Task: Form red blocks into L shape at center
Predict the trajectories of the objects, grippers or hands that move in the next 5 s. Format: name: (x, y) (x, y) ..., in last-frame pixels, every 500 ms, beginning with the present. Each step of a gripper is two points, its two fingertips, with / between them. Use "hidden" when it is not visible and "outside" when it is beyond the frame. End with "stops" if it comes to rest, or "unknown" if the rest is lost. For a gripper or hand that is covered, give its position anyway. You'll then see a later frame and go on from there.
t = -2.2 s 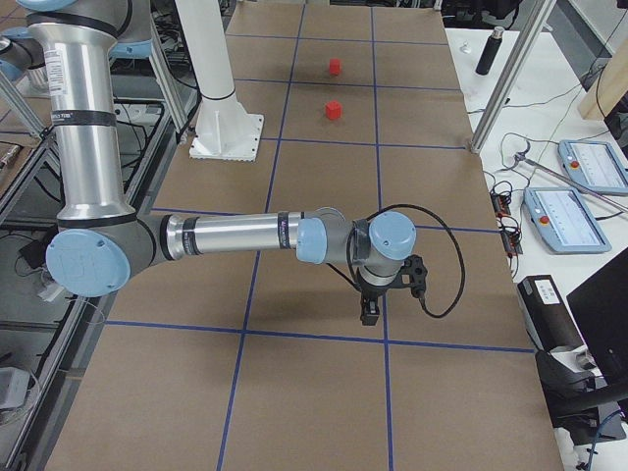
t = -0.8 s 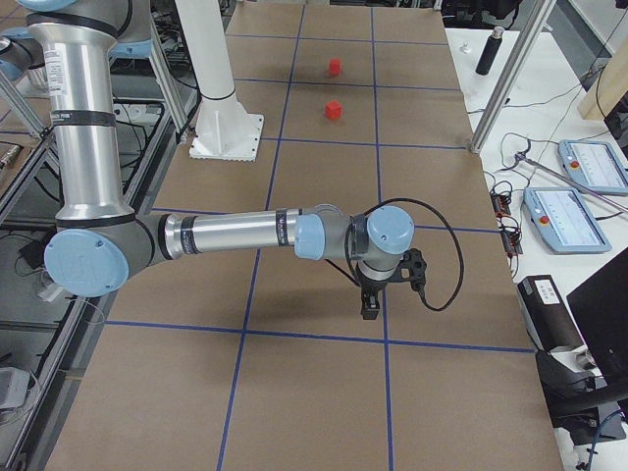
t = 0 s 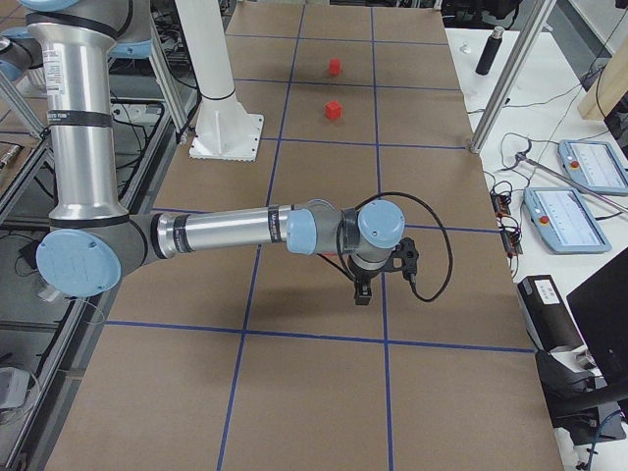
red block: (327, 245) (327, 245) (327, 245) (327, 245) (327, 245) (327, 245) (329, 229) (333, 208) (332, 180) (329, 150) (327, 122)
robot's right gripper: (357, 253)/(357, 286) (348, 218)/(345, 245) (337, 213)/(332, 238) (329, 219)/(325, 242) (331, 225)/(327, 247) (334, 231)/(331, 252) (332, 238)/(330, 253) (336, 209)/(335, 222) (339, 149)/(337, 160) (335, 118)/(332, 128) (333, 117)/(330, 127)

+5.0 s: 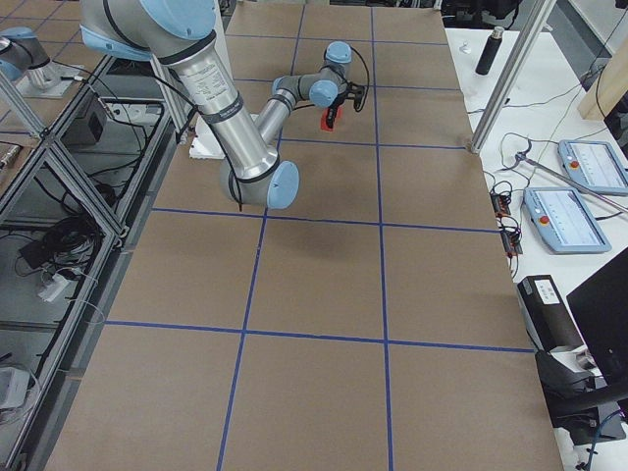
red block: (327, 122) (325, 125) (322, 128) (320, 131) (318, 134) stops
robot's left gripper: outside/(344, 2) outside/(344, 2) outside/(344, 1) outside/(345, 1) outside/(345, 0) outside/(345, 0) outside (350, 10)/(353, 14) (343, 44)/(350, 50) (335, 62)/(342, 69) (330, 82)/(339, 91)
robot's right gripper: (333, 117)/(330, 127) (330, 121)/(327, 131) (328, 125)/(326, 134) (324, 129)/(322, 138) (321, 132)/(319, 141) (321, 134)/(319, 143) (323, 125)/(319, 140) (336, 115)/(331, 133) (350, 147)/(345, 167) (354, 176)/(349, 196) (353, 197)/(350, 218)

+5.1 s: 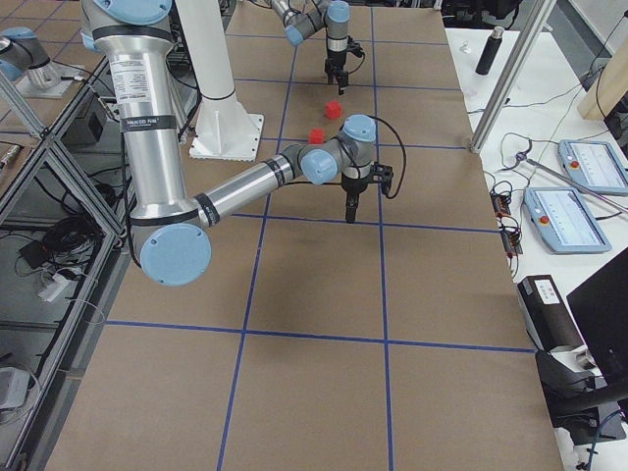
red block: (333, 110) (333, 110) (333, 110) (333, 110) (335, 110) (336, 111) (337, 118) (337, 128) (336, 131) stops
robot's left gripper: (330, 84)/(339, 94) (329, 95)/(340, 105) (328, 98)/(338, 109) (329, 100)/(338, 111) (331, 104)/(337, 111) (335, 105)/(339, 112) (340, 113)/(342, 120) (337, 124)/(337, 132) (337, 128)/(337, 136) (334, 129)/(334, 137) (332, 130)/(332, 138)

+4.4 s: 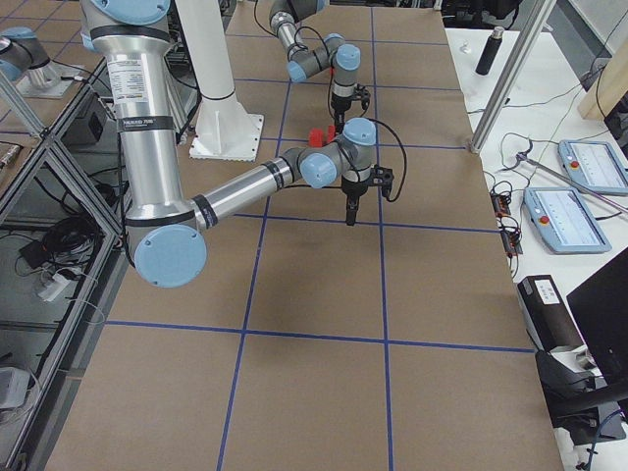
robot's left gripper: (334, 129)/(334, 137) (332, 130)/(332, 138) (332, 130)/(332, 138) (330, 131)/(330, 139) (329, 131)/(329, 139) (329, 131)/(329, 139) (328, 130)/(328, 141) (333, 119)/(332, 132) (336, 73)/(332, 84) (338, 49)/(331, 59) (339, 46)/(332, 56)

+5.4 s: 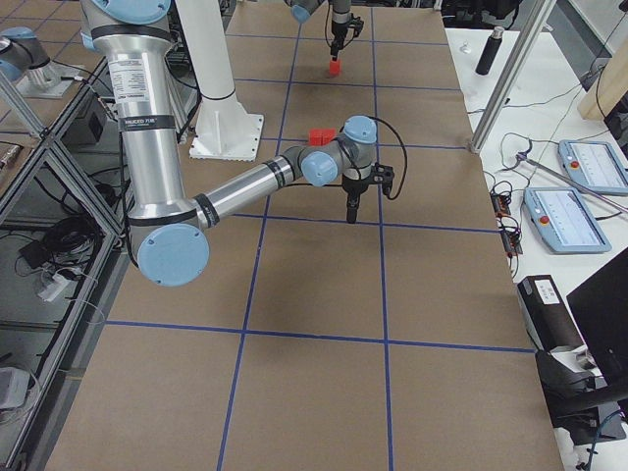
red block: (335, 67) (335, 67) (335, 67) (334, 68) (333, 69) (337, 71) (340, 79) (337, 92) (333, 105) (331, 115) (331, 119)
robot's left gripper: (339, 49)/(333, 60) (339, 52)/(335, 64) (340, 56)/(338, 67) (340, 60)/(338, 71) (336, 64)/(335, 72) (340, 69)/(339, 75) (341, 76)/(346, 82) (340, 93)/(350, 97) (328, 106)/(340, 108) (323, 113)/(335, 114) (323, 117)/(335, 118)

